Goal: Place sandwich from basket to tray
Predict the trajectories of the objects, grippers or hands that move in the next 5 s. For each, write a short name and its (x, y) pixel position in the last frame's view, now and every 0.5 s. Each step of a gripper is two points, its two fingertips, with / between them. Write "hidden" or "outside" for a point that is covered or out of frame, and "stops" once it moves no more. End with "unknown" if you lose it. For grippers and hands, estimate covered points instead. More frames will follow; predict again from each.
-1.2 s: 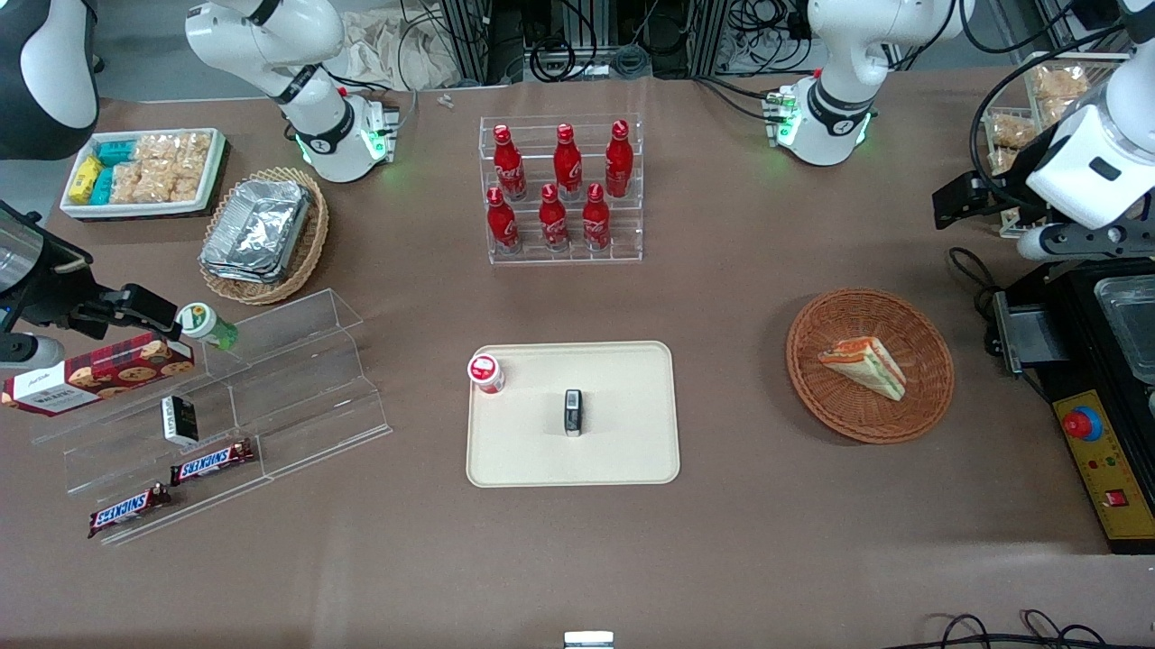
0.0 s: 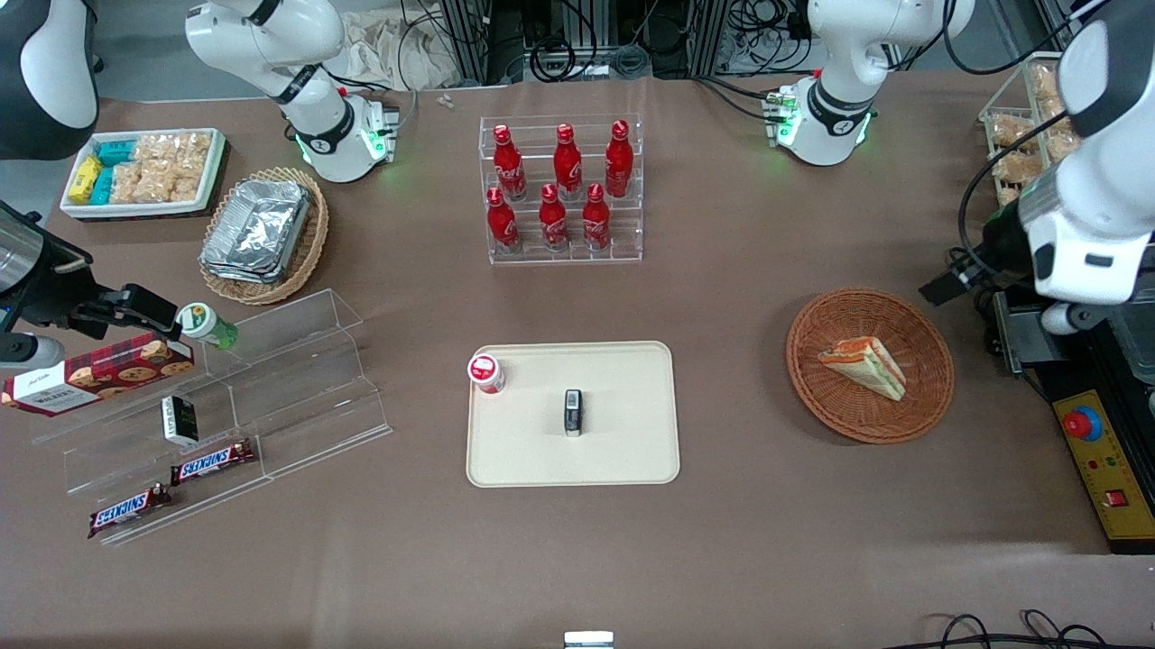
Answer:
wrapped triangular sandwich: (866, 366) (866, 366) (866, 366) (867, 360) (868, 345) (827, 348) (717, 383) (646, 406) stops
right gripper: (985, 296)/(993, 321) (943, 319)/(941, 344) (901, 343)/(890, 368) (876, 351)/(860, 375) (878, 335)/(863, 356) (838, 340)/(822, 356) (728, 381)/(709, 387) (659, 404)/(635, 404) (665, 393)/(636, 393) (671, 383)/(637, 383) (771, 330)/(747, 337)

